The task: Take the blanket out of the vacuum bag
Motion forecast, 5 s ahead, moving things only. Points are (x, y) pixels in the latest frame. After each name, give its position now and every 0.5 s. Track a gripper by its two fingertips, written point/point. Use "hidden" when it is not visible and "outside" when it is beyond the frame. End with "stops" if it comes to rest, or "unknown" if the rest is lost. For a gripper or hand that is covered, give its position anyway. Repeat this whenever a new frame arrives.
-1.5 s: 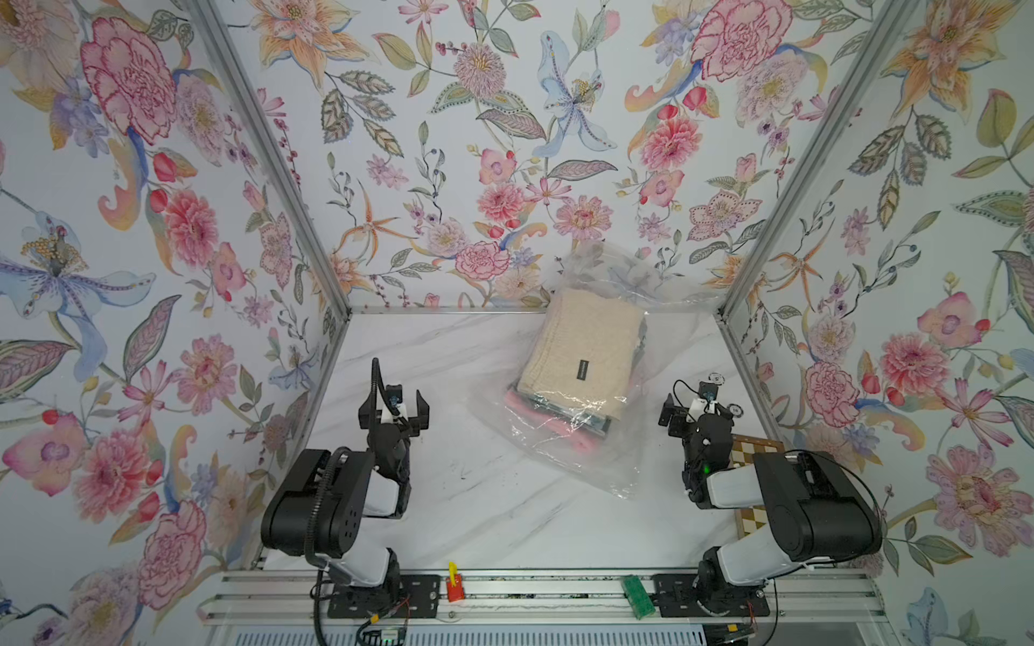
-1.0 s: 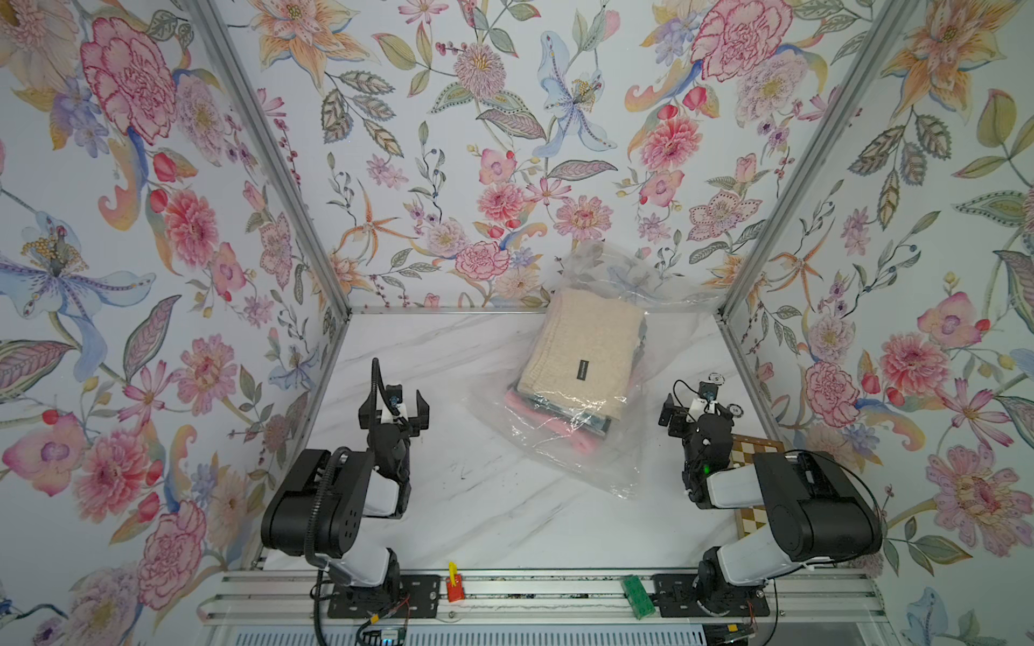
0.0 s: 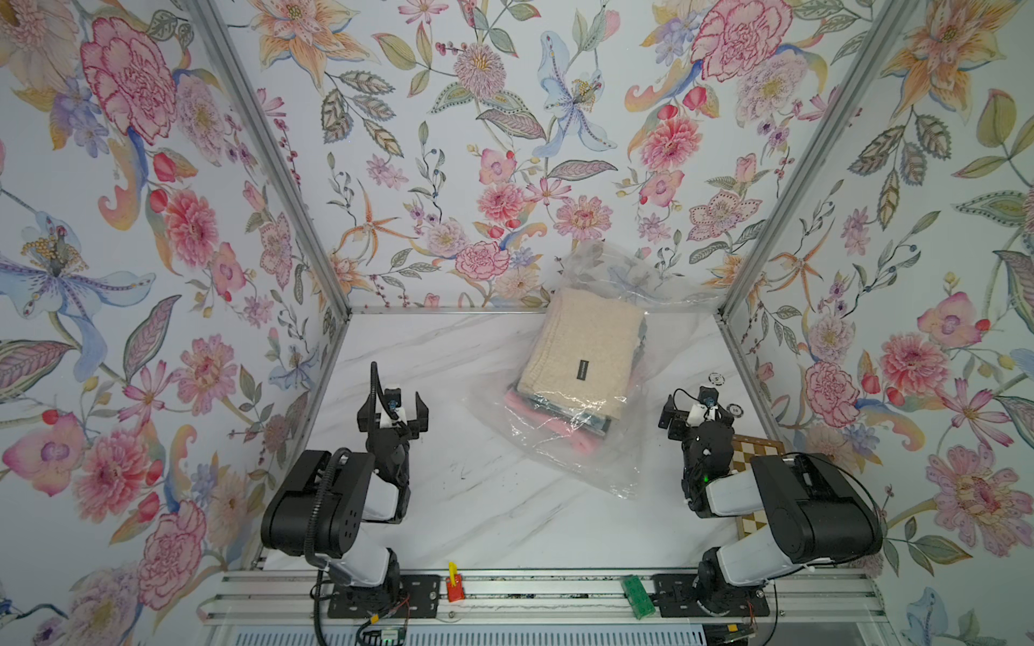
clear plastic vacuum bag: (582, 370) (582, 370) (582, 370) (582, 369) (578, 365) (561, 354) (539, 346) (534, 347) (532, 349) (525, 357) (506, 373)
beige folded blanket: (583, 354) (583, 354) (583, 354) (583, 354) (579, 351) (557, 343) (533, 338) (530, 338) (529, 340) (522, 351) (509, 363)
teal patterned blanket: (580, 373) (580, 373) (580, 373) (580, 373) (576, 370) (556, 362) (532, 355) (527, 356) (527, 358) (522, 368) (504, 380)
pink folded blanket: (572, 391) (572, 391) (572, 391) (572, 391) (569, 388) (551, 380) (528, 373) (523, 374) (523, 376) (523, 385) (510, 392)
robot's left gripper: (373, 396)/(415, 395) (360, 349)/(407, 342) (502, 324)/(529, 331) (534, 328)/(551, 333) (550, 338)/(550, 338) (529, 355)/(529, 355) (490, 382)/(502, 381) (421, 321)/(453, 319) (467, 343)/(481, 344) (490, 388)/(490, 388) (508, 428)/(508, 428)
robot's right gripper: (670, 398)/(713, 404) (669, 367)/(714, 375) (635, 370)/(666, 382) (621, 365)/(640, 374) (617, 366)/(621, 368) (590, 357)/(591, 357) (555, 346)/(556, 346) (560, 350)/(560, 351) (560, 352)/(561, 352) (560, 353)/(561, 353) (529, 337)/(530, 337)

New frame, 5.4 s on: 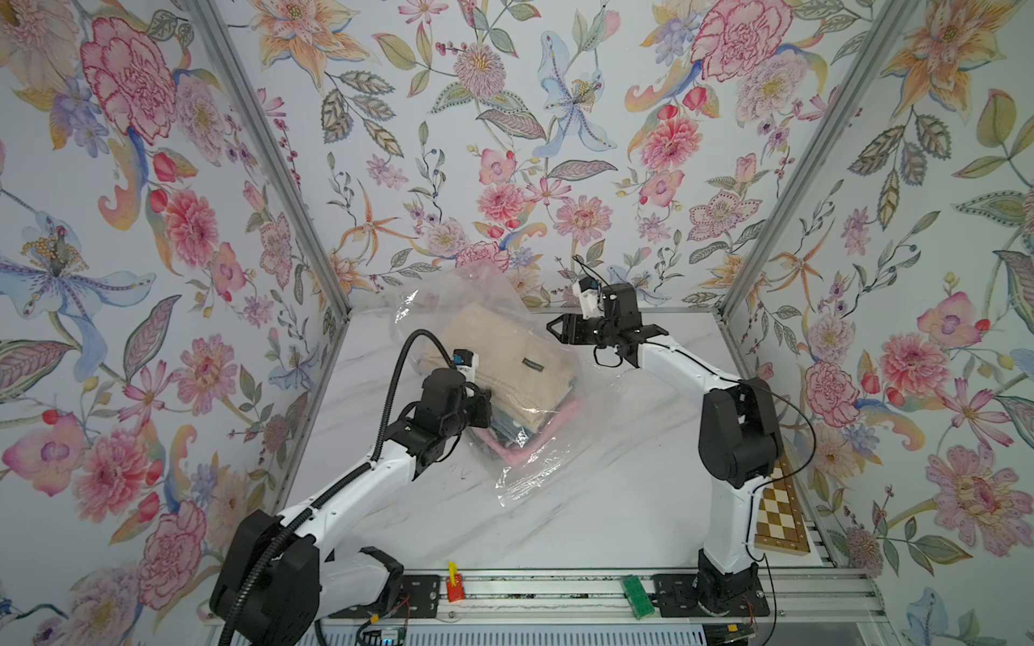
clear plastic vacuum bag: (496, 373) (494, 371) (496, 371) (496, 371) (489, 362) (479, 360) (453, 354) (415, 349) (403, 349) stops
beige folded blanket: (501, 363) (498, 363) (498, 363) (498, 363) (494, 358) (485, 356) (462, 354) (430, 355) (419, 355) stops
teal patterned blanket: (496, 380) (491, 380) (491, 380) (491, 380) (488, 375) (481, 372) (460, 370) (431, 369) (424, 368) stops
pink folded blanket: (502, 392) (498, 392) (498, 392) (498, 392) (498, 390) (496, 388) (478, 384) (450, 380) (442, 380) stops
robot's left gripper: (489, 394)/(492, 395) (557, 410)/(573, 429) (581, 434)/(591, 461) (568, 435)/(573, 447) (565, 392)/(565, 392) (548, 374)/(548, 374) (510, 357)/(510, 357) (448, 356)/(448, 356) (446, 356)/(446, 356) (458, 348)/(458, 348) (459, 348)/(459, 348)
robot's right gripper: (548, 326)/(565, 326) (649, 381)/(673, 396) (657, 412)/(679, 430) (658, 421)/(679, 439) (615, 426)/(628, 432) (575, 400)/(587, 402) (532, 359)/(543, 360) (489, 351)/(501, 352) (509, 367)/(522, 369) (486, 367)/(496, 373) (472, 364)/(482, 373)

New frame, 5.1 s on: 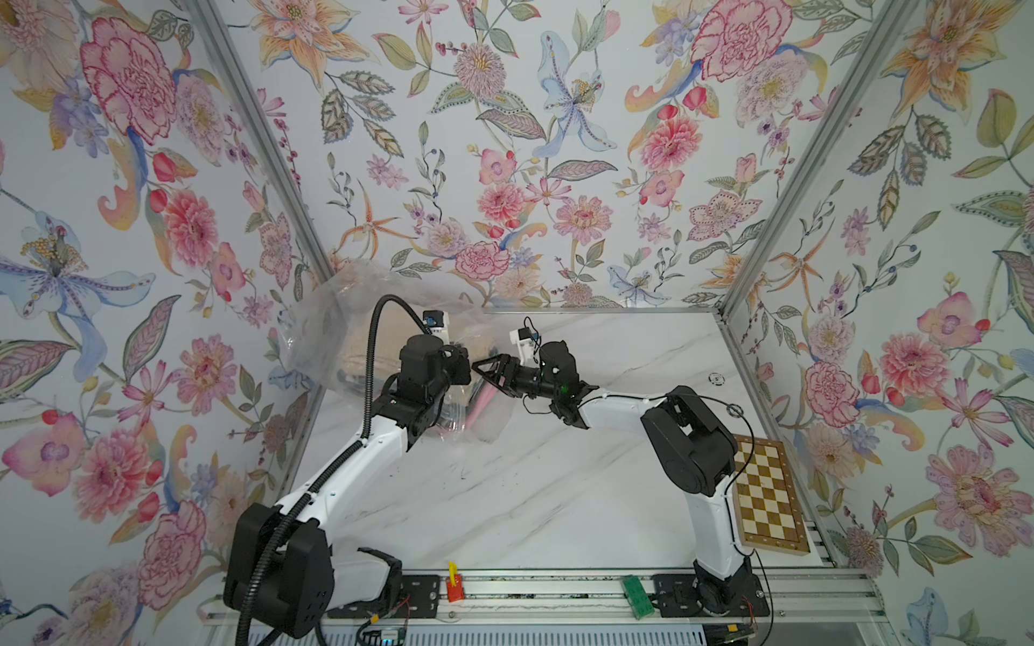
beige folded blanket: (417, 354) (417, 354) (417, 354) (417, 354) (417, 354) (428, 363) (436, 370) (436, 370) (432, 366) (452, 371) (481, 377)
robot's left gripper: (459, 348)/(459, 348) (461, 348)/(461, 348) (461, 348)/(461, 348) (460, 348)/(460, 348) (455, 350)/(455, 350) (447, 347)/(447, 347) (445, 349)/(445, 349) (445, 349)/(445, 349) (445, 349)/(445, 349) (436, 348)/(436, 348) (436, 348)/(436, 348)
robot's right gripper: (473, 366)/(483, 375) (469, 363)/(480, 372) (464, 357)/(475, 367) (454, 351)/(463, 358) (458, 354)/(459, 355) (471, 356)/(472, 357) (486, 366)/(493, 372) (474, 360)/(485, 368) (466, 352)/(467, 353) (496, 365)/(497, 366) (520, 368)/(521, 369)

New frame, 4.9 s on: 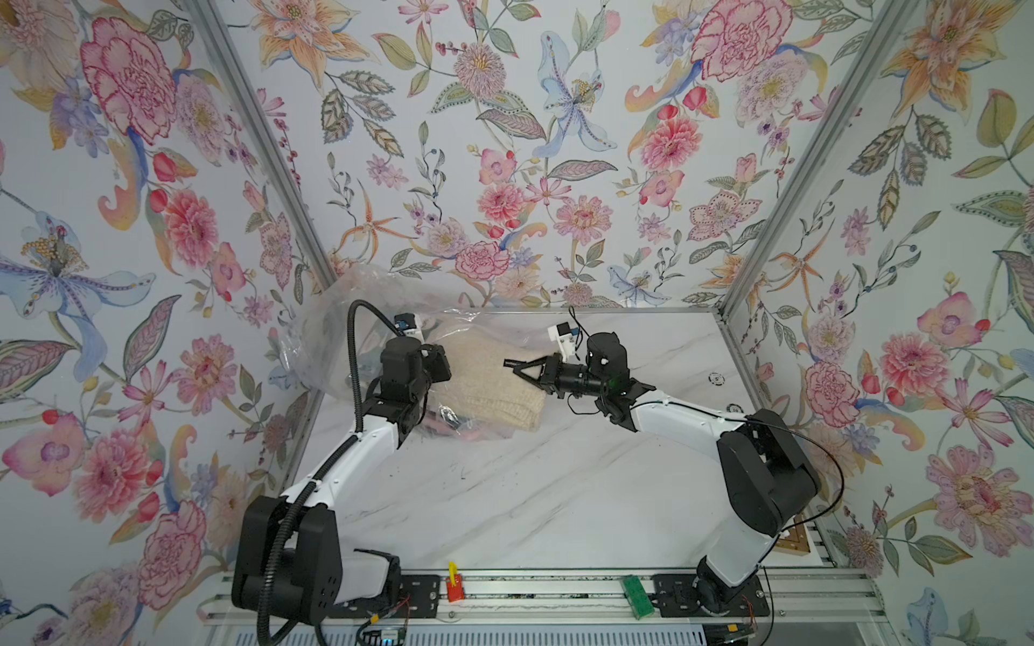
beige folded blanket: (475, 376) (507, 378) (540, 383) (589, 391) (633, 361) (649, 334) (647, 306) (649, 301) (644, 331) (642, 346) (641, 350)
robot's right gripper: (515, 370)/(516, 371) (550, 364)/(551, 365) (577, 368)/(577, 369) (599, 362)/(600, 364) (641, 329)/(642, 331) (666, 301)/(667, 303) (666, 280)/(666, 282) (665, 280)/(665, 282) (666, 330)/(666, 332) (654, 365)/(654, 367) (650, 369)/(650, 377)

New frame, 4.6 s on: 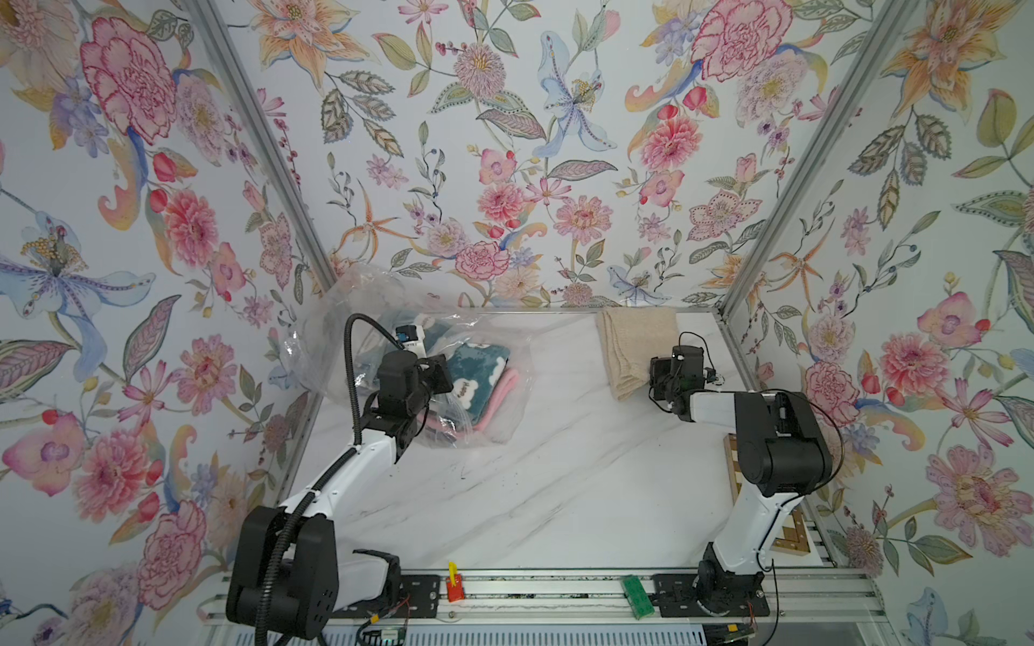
robot's right gripper: (653, 367)/(653, 369) (649, 371)/(649, 382) (649, 372)/(651, 395) (644, 344)/(661, 368) (640, 371)/(660, 385) (638, 381)/(657, 391) (633, 354)/(656, 360) (609, 368)/(629, 371) (604, 378)/(622, 382) (601, 377)/(617, 382) (598, 394)/(614, 399)

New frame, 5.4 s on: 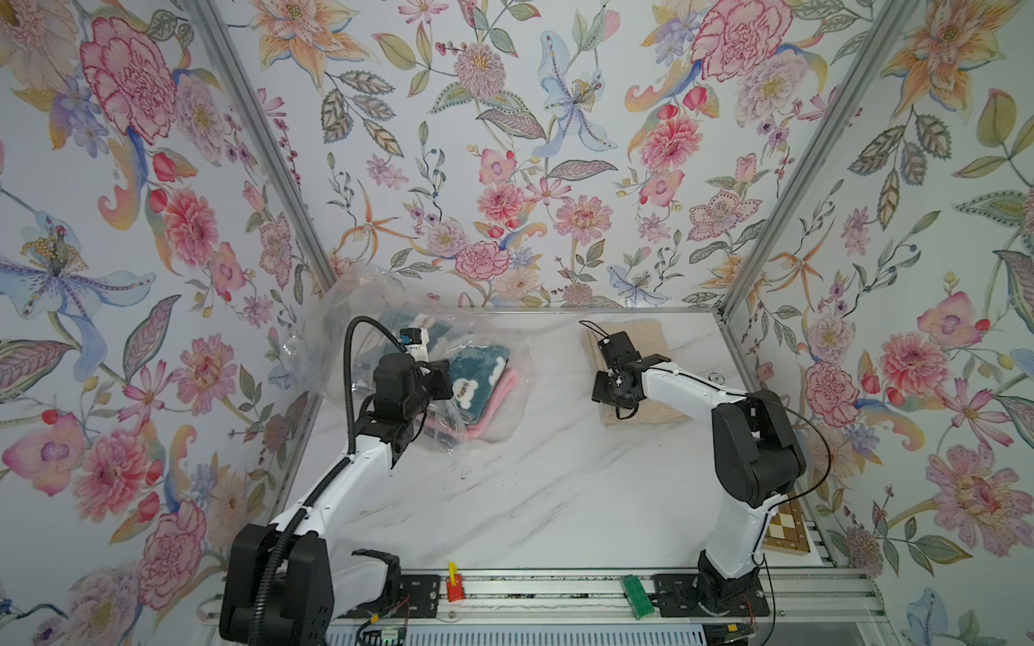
robot's right gripper: (596, 394)/(615, 399) (577, 388)/(604, 392) (569, 392)/(604, 402) (544, 409)/(572, 419) (498, 383)/(519, 396) (476, 383)/(493, 398) (470, 390)/(487, 404) stops

